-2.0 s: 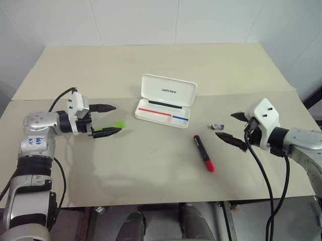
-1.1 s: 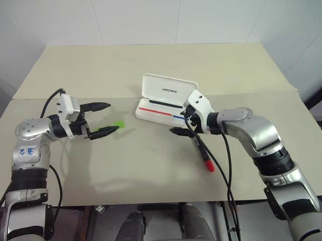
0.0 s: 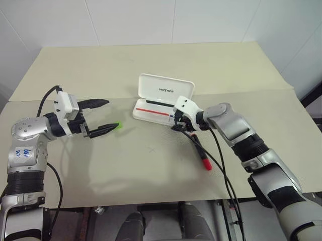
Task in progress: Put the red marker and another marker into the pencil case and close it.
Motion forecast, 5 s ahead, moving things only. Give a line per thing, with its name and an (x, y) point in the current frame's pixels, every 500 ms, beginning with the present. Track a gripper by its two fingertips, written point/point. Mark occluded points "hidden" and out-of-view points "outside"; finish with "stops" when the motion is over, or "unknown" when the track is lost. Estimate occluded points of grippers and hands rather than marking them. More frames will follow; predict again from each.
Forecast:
white pencil case: (165, 101) (164, 99) (164, 99) (163, 99) (162, 99) (161, 99) (161, 99) (161, 99) (145, 100) (148, 134) (148, 134)
left gripper: (109, 101)/(119, 125) (110, 100)/(120, 123) (111, 99)/(121, 123) (110, 101)/(120, 124) (108, 103)/(118, 126) (105, 103)/(116, 127) (104, 103)/(115, 126) (103, 103)/(115, 126) (106, 101)/(116, 125) (107, 104)/(116, 128) (107, 108)/(116, 131)
right gripper: (177, 116)/(171, 128) (167, 122)/(165, 126) (164, 134)/(163, 138) (167, 126)/(165, 135) (167, 123)/(163, 137) (168, 120)/(162, 138) (168, 117)/(163, 131) (169, 120)/(167, 126) (160, 128)/(159, 132) (166, 156)/(165, 161) (166, 156)/(166, 163)

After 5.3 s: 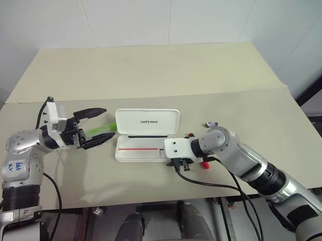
red and black marker: (202, 153) (202, 153) (202, 153) (202, 153) (202, 153) (204, 153) (204, 150) (178, 139) (157, 131) (151, 137) (149, 141)
left gripper: (107, 110)/(116, 133) (107, 115)/(114, 139) (109, 118)/(115, 143) (115, 118)/(119, 142) (120, 117)/(123, 141) (121, 118)/(124, 141) (120, 119)/(123, 142) (115, 121)/(118, 144) (110, 123)/(114, 147) (108, 123)/(113, 146) (108, 119)/(115, 141)
right gripper: (167, 156)/(167, 164) (168, 150)/(168, 172) (173, 143)/(173, 171) (188, 138)/(184, 161) (202, 141)/(195, 160) (204, 146)/(199, 159) (203, 147)/(200, 152) (174, 136)/(172, 141) (151, 129)/(150, 134) (142, 133)/(142, 140) (148, 129)/(150, 151)

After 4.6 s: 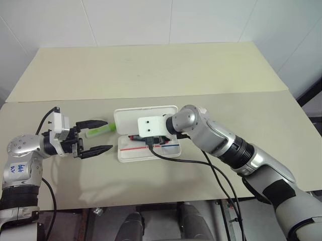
green highlighter: (104, 130) (104, 130) (104, 130) (104, 130) (104, 130) (104, 130) (106, 127) (110, 110) (125, 75) (144, 107) (142, 140)
left gripper: (108, 123)/(113, 146) (108, 117)/(115, 140) (75, 110)/(95, 124) (94, 116)/(106, 133) (99, 118)/(107, 134) (103, 122)/(107, 136) (106, 122)/(109, 132) (107, 108)/(112, 116) (122, 73)/(126, 83) (140, 104)/(144, 115) (141, 135)/(142, 146)
right gripper: (140, 134)/(140, 141) (150, 128)/(153, 154) (165, 122)/(164, 150) (171, 126)/(169, 153) (181, 129)/(175, 156) (186, 131)/(179, 157) (188, 129)/(181, 155) (190, 128)/(183, 153) (189, 125)/(183, 151) (191, 122)/(184, 149) (193, 124)/(186, 151)

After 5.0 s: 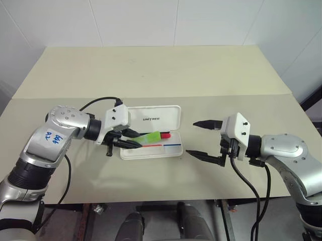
green highlighter: (142, 140) (148, 146) (146, 146) (146, 147) (147, 150) (147, 149) (146, 149) (146, 150) stops
left gripper: (141, 135)/(142, 146) (147, 141)/(148, 152) (145, 141)/(145, 151) (145, 140)/(145, 153) (147, 134)/(148, 158) (153, 132)/(155, 154) (156, 130)/(158, 152) (159, 129)/(161, 150) (156, 124)/(158, 148) (136, 128)/(137, 153) (121, 126)/(122, 153)
right gripper: (193, 124)/(186, 151) (192, 134)/(189, 161) (191, 132)/(189, 159) (191, 131)/(188, 157) (192, 130)/(188, 156) (190, 130)/(185, 155) (189, 129)/(184, 154) (188, 128)/(183, 153) (208, 118)/(204, 140) (213, 121)/(208, 137) (211, 123)/(208, 131)

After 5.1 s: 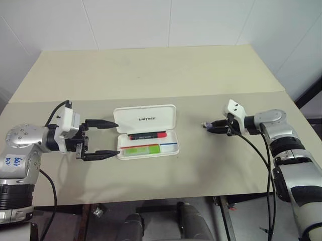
white pencil case: (149, 133) (149, 133) (149, 133) (149, 133) (149, 133) (149, 133) (149, 133) (149, 133) (150, 133) (151, 138) (152, 144)
small wrapped eraser: (208, 126) (206, 115) (187, 129) (169, 142) (169, 148) stops
left gripper: (119, 126)/(120, 152) (110, 125)/(111, 152) (108, 126)/(110, 151) (106, 127)/(109, 151) (107, 127)/(110, 151) (107, 113)/(115, 137) (103, 97)/(109, 111) (111, 106)/(112, 108) (126, 109)/(127, 111) (133, 119)/(134, 121) (142, 137)/(143, 139)
right gripper: (211, 124)/(207, 130) (208, 113)/(205, 119) (189, 127)/(187, 132) (171, 140)/(169, 146) (170, 133)/(169, 157) (164, 129)/(164, 153) (166, 115)/(165, 143) (174, 114)/(173, 142) (176, 115)/(174, 143) (183, 117)/(183, 144) (190, 119)/(190, 146)

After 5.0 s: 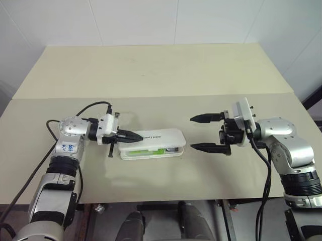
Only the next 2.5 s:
left gripper: (142, 137)/(143, 139) (145, 146)/(145, 148) (143, 148)/(142, 150) (131, 137)/(133, 148) (117, 125)/(122, 145) (107, 114)/(114, 141)
right gripper: (190, 119)/(190, 146) (208, 124)/(208, 148) (208, 123)/(208, 147) (207, 122)/(208, 146) (207, 122)/(208, 146) (208, 120)/(208, 144)

